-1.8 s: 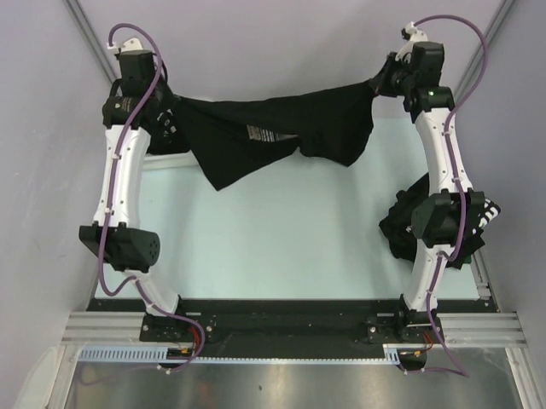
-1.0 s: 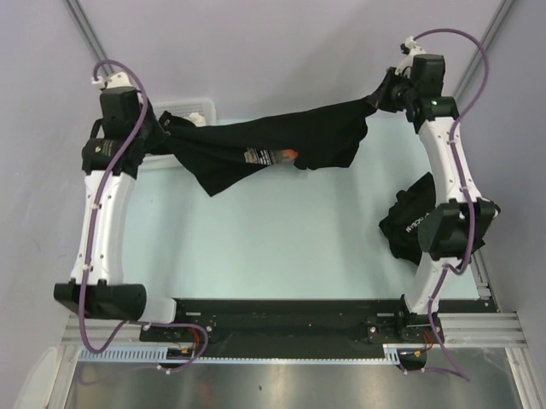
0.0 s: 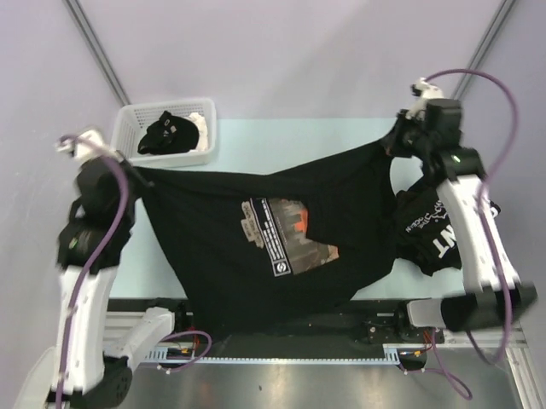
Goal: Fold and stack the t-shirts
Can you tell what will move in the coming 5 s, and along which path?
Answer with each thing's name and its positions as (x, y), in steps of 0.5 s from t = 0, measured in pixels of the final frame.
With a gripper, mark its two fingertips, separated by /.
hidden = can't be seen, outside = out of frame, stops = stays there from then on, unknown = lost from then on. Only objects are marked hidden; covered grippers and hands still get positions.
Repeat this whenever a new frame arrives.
black t-shirt with orange leaf print: (270, 239) (274, 215) (276, 204) stops
robot's left gripper: (135, 169)/(135, 169) (160, 160)/(160, 160) (167, 162)/(172, 160) (164, 159)/(171, 156) (182, 192)/(188, 190) (199, 230)/(206, 228) (211, 252)/(219, 249) (219, 242)/(227, 240) (217, 236)/(226, 233) stops
robot's right gripper: (383, 140)/(383, 140) (357, 142)/(357, 142) (340, 129)/(350, 129) (341, 134)/(354, 135) (334, 166)/(347, 167) (326, 186)/(340, 187) (340, 195)/(356, 195) (333, 249)/(349, 249) (322, 255)/(338, 252) (327, 255)/(342, 249) (328, 256)/(343, 250)

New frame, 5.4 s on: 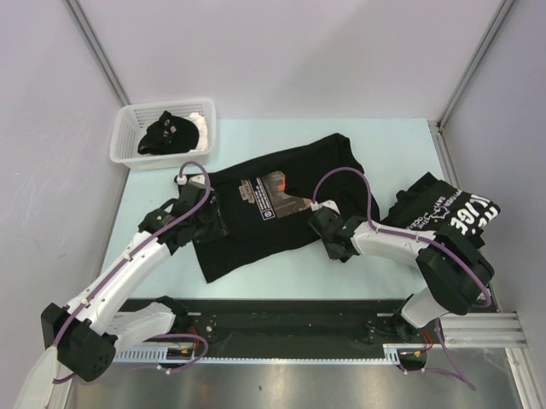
black t-shirt with orange leaf print: (276, 204) (276, 204) (276, 203) (276, 203) (276, 203) (276, 203) (280, 194) (275, 176) (264, 141) (260, 113) (269, 108)
robot's left gripper: (216, 232)/(226, 230) (215, 247)/(225, 244) (214, 272)/(225, 268) (208, 279)/(220, 273) (199, 282)/(219, 272) (208, 280)/(220, 273) (215, 270)/(215, 270) (210, 174)/(210, 174) (184, 100)/(184, 100) (172, 61)/(172, 61) (165, 28)/(165, 28)
robot's right gripper: (338, 252)/(339, 251) (340, 248)/(340, 248) (344, 243)/(344, 243) (344, 244)/(344, 244) (343, 244)/(343, 244) (342, 245)/(342, 245) (344, 237)/(344, 237) (365, 170)/(365, 170) (358, 99)/(358, 99) (365, 62)/(365, 62) (372, 34)/(372, 34)

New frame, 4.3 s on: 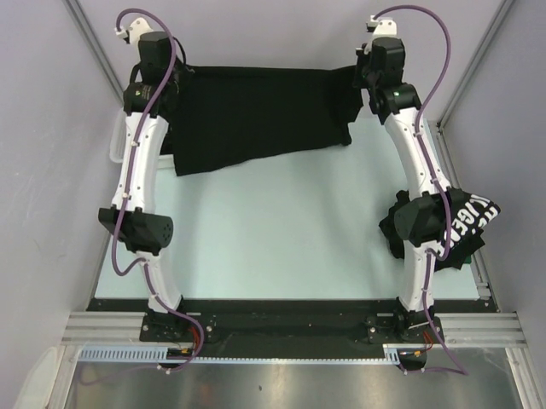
black t-shirt with orange leaf print: (257, 114) (266, 109) (275, 105) (268, 98) (271, 144) (281, 194) (281, 219) (280, 231) stops
robot's left gripper: (178, 69)/(178, 69) (154, 33)/(154, 33) (199, 65)/(199, 65) (154, 41)/(154, 41) (157, 135)/(157, 135) (160, 210)/(160, 210) (187, 262)/(187, 262) (185, 249)/(190, 247) (182, 238)/(188, 235) (183, 215)/(194, 208) (185, 206)/(196, 199)
robot's right gripper: (361, 70)/(361, 70) (368, 42)/(368, 42) (379, 50)/(379, 50) (382, 31)/(382, 31) (386, 122)/(386, 122) (382, 192)/(382, 192) (376, 255)/(377, 256) (366, 256)/(380, 264) (358, 224)/(372, 233) (347, 163)/(360, 168) (323, 145)/(335, 145)

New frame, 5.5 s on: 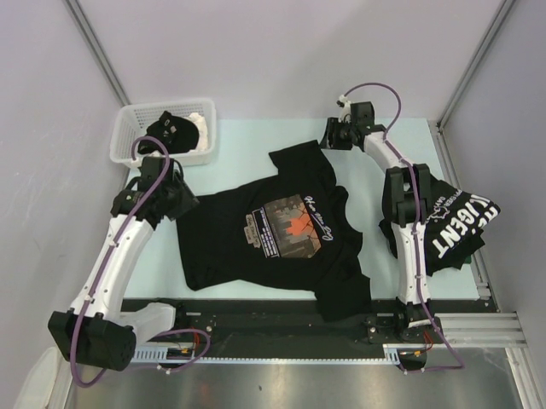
black t-shirt with orange leaf print: (281, 233) (281, 233) (281, 233) (289, 219) (301, 211) stops
robot's left gripper: (186, 208)/(196, 201) (185, 210)/(195, 203) (181, 213)/(191, 206) (181, 214)/(191, 208) (183, 214)/(193, 208) (210, 218)/(219, 213) (216, 204)/(226, 201) (215, 211)/(222, 208) (222, 212)/(222, 212) (218, 213)/(218, 213) (208, 233)/(208, 233)
robot's right gripper: (319, 147)/(330, 148) (315, 150)/(323, 150) (318, 148)/(318, 148) (339, 136)/(339, 136) (362, 125)/(367, 126) (364, 120)/(374, 123) (386, 104)/(398, 107) (384, 112)/(396, 115) (383, 112)/(395, 115) (372, 135)/(389, 140) (363, 150)/(393, 154)

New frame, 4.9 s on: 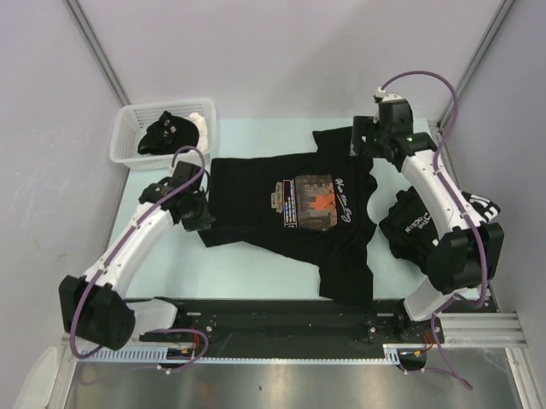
robot's left gripper: (208, 226)/(208, 226) (211, 240)/(211, 240) (213, 242)/(213, 242) (217, 246)/(217, 246) (217, 247)/(217, 247) (215, 250)/(215, 250) (215, 250)/(215, 250) (215, 250)/(215, 250) (214, 249)/(214, 249) (207, 246)/(207, 246) (203, 246)/(203, 246)
robot's right gripper: (354, 149)/(382, 150) (356, 157)/(388, 160) (355, 219)/(388, 223) (346, 274)/(379, 279) (341, 282)/(374, 286) (321, 275)/(351, 276) (311, 285)/(339, 282) (321, 290)/(328, 289) (324, 278)/(324, 278) (325, 266)/(327, 265) (326, 266)/(344, 264)

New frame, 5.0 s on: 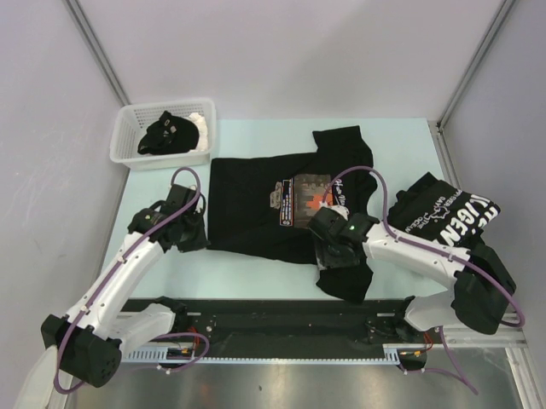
robot's left gripper: (204, 246)/(204, 246) (203, 246)/(203, 246) (205, 245)/(205, 245) (206, 245)/(206, 245) (206, 245)/(206, 245) (207, 244)/(207, 244) (207, 244)/(207, 244) (205, 240)/(205, 240) (201, 235)/(201, 235) (195, 235)/(195, 235) (192, 230)/(192, 230)
robot's right gripper: (323, 267)/(342, 264) (342, 269)/(361, 272) (357, 282)/(374, 288) (355, 298)/(369, 303) (356, 298)/(369, 302) (356, 297)/(368, 301) (363, 299)/(363, 299) (362, 282)/(362, 282) (374, 253)/(374, 253) (387, 229)/(387, 229) (390, 220)/(390, 220)

